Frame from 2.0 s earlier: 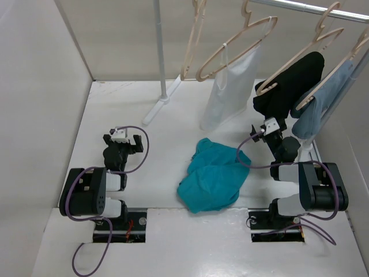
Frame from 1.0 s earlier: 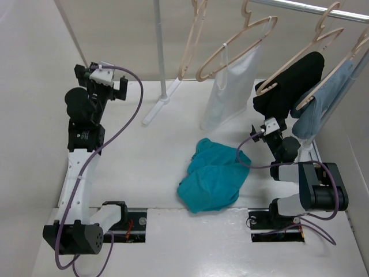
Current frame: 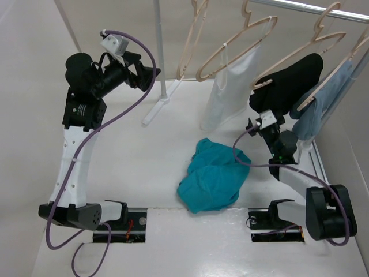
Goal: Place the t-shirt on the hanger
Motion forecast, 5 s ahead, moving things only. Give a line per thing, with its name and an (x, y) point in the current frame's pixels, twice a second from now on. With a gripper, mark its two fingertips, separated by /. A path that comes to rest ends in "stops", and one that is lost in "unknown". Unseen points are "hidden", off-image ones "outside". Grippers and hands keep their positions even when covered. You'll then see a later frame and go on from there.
teal t-shirt: (214, 176) (214, 176) (214, 176) (214, 176) (214, 177) (209, 174) (187, 152) (184, 155) stops
robot's left gripper: (142, 55)/(160, 68) (145, 78)/(161, 89) (162, 134)/(168, 146) (192, 156)/(187, 177) (190, 175)/(187, 181) (183, 175)/(183, 176) (162, 157)/(162, 159) (172, 153)/(169, 161) (150, 139)/(154, 145) (147, 137)/(151, 142) (146, 136)/(150, 140)
robot's right gripper: (249, 117)/(269, 108) (243, 121)/(262, 111) (233, 123)/(250, 110) (225, 126)/(241, 113) (206, 152)/(217, 139) (199, 146)/(199, 146) (180, 118)/(180, 118) (172, 122)/(187, 115) (170, 142)/(183, 132) (167, 152)/(177, 141) (167, 155)/(172, 148)

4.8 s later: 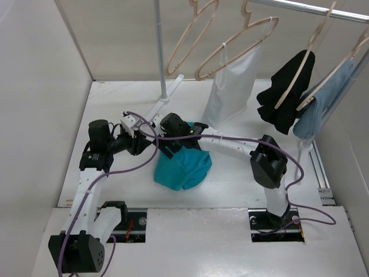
teal t-shirt: (182, 157) (183, 156) (183, 156) (191, 156) (196, 159) (184, 158) (177, 157) stops
robot's left gripper: (147, 137)/(151, 141) (145, 136)/(150, 140) (148, 139)/(154, 145) (164, 145)/(170, 154) (164, 153)/(164, 154) (149, 134)/(151, 141) (141, 106)/(153, 119) (143, 48)/(159, 59) (171, 7)/(187, 21) (172, 27)/(189, 38) (178, 43)/(180, 44)
robot's right gripper: (165, 153)/(174, 141) (170, 152)/(170, 152) (178, 149)/(178, 149) (223, 159)/(223, 159) (238, 168)/(238, 168) (231, 179)/(243, 176) (219, 159)/(233, 153) (215, 159)/(228, 152) (214, 162)/(227, 155) (212, 164)/(225, 156) (212, 164)/(224, 157)

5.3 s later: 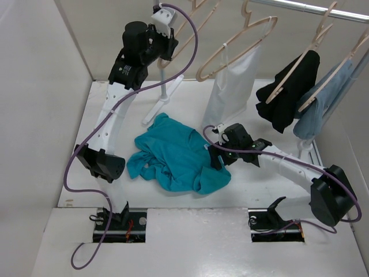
teal t-shirt: (177, 156) (177, 156) (177, 156) (177, 156) (177, 156) (177, 156) (178, 156) (179, 157) (198, 161) stops
beige plastic hanger: (190, 27) (179, 30) (155, 82) (148, 117) (150, 123) (153, 125) (147, 124) (151, 140) (172, 143) (201, 137) (227, 150)
robot's left gripper: (176, 40)/(178, 41) (165, 42)/(167, 43) (145, 95)/(147, 95) (138, 127)/(140, 128) (138, 135)/(140, 136) (139, 138)/(141, 139) (143, 144)/(145, 146) (146, 140)/(158, 156) (140, 128)/(151, 137) (167, 159)/(170, 176) (149, 168)/(149, 170)
robot's right gripper: (211, 165)/(224, 157) (207, 160)/(220, 151) (198, 149)/(212, 138) (162, 129)/(178, 125) (140, 122)/(157, 124) (142, 123)/(154, 126) (142, 130)/(143, 130) (156, 141)/(156, 141) (176, 145)/(177, 144) (209, 136)/(210, 136) (231, 150)/(232, 149)

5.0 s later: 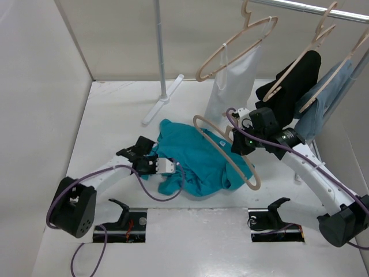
teal t-shirt: (198, 160) (174, 162) (174, 162) (173, 163) (167, 169) stops
beige plastic hanger: (228, 150) (229, 155) (232, 155) (229, 156) (225, 164) (230, 163) (232, 163) (231, 163) (230, 164) stops
robot's left gripper: (149, 168)/(149, 170) (126, 146)/(125, 162) (175, 143)/(176, 160) (171, 164)/(170, 168) (165, 169)/(162, 177) (189, 127)/(195, 134) (185, 132)/(190, 135) (185, 138)/(187, 140) (184, 135)/(186, 138) (183, 138)/(187, 142) (183, 141)/(184, 141)
robot's right gripper: (231, 150)/(232, 149) (233, 154)/(234, 153) (235, 153)/(235, 152) (234, 153)/(235, 153) (229, 164)/(229, 163) (234, 161)/(235, 161) (236, 162)/(236, 162) (234, 163)/(235, 162) stops

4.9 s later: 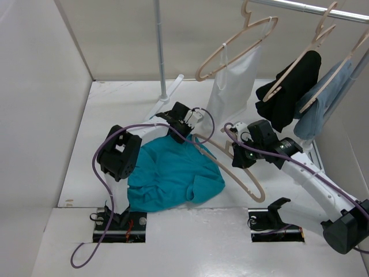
beige plastic hanger: (229, 165) (226, 167) (221, 167) (210, 159) (201, 151) (193, 150) (191, 152) (188, 153) (181, 155) (178, 156) (178, 156)
robot's left gripper: (183, 141)/(184, 142) (183, 140)/(184, 141) (184, 138)/(185, 139) (185, 135)/(186, 136) (184, 145)/(185, 146) (175, 146)/(176, 157) (174, 130)/(175, 150) (173, 140)/(171, 147) (169, 141)/(167, 148) (168, 144)/(166, 152) (168, 144)/(167, 151)
robot's right gripper: (232, 164)/(233, 164) (231, 164)/(232, 164) (224, 166)/(225, 165) (213, 160)/(213, 160) (202, 152)/(202, 152) (193, 150)/(194, 149) (191, 153)/(191, 152) (191, 153)/(191, 152) (189, 158)/(195, 147) (206, 158)/(211, 153) (203, 160)/(209, 155)

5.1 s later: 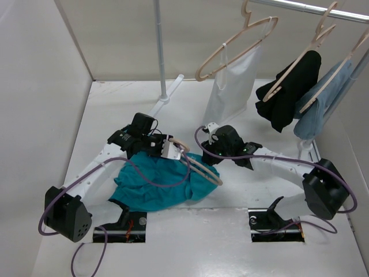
teal t-shirt: (161, 173) (163, 172) (170, 169) (173, 171) (175, 172) (176, 172) (180, 173) (184, 171) (189, 168) (169, 150) (150, 128)
beige plastic hanger: (178, 156) (174, 148) (176, 141) (184, 150) (188, 152) (189, 151) (191, 148) (194, 142) (197, 134) (175, 115) (162, 97)
robot's left gripper: (169, 144)/(167, 151) (162, 138)/(161, 146) (158, 130)/(159, 137) (173, 138)/(172, 145) (178, 142)/(177, 150) (179, 143)/(178, 150) (178, 139)/(177, 146) (166, 128)/(167, 136) (149, 101)/(163, 123) (145, 115)/(160, 129) (135, 116)/(155, 135)
robot's right gripper: (202, 160)/(207, 156) (218, 155)/(218, 155) (230, 152)/(230, 152) (216, 144)/(216, 144) (209, 152)/(214, 144) (196, 155)/(201, 147) (196, 153)/(196, 152) (205, 151)/(206, 151) (206, 143)/(207, 142) (173, 118)/(173, 118) (155, 94)/(156, 94)

